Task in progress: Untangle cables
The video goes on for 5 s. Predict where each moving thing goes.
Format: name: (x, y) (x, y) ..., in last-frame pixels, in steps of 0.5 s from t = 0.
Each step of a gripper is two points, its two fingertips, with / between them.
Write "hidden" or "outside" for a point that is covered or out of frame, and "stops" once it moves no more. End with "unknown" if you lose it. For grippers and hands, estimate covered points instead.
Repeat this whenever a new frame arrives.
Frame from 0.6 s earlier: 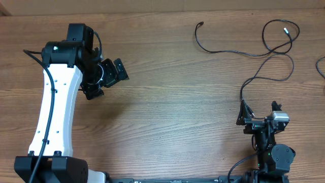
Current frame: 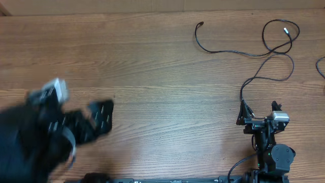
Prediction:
robot's left gripper: (83, 112)/(112, 103) (67, 181)/outside outside outside (78, 139)/(114, 148) (96, 105)/(124, 113) (101, 103)/(128, 111) (98, 105)/(125, 110) stops

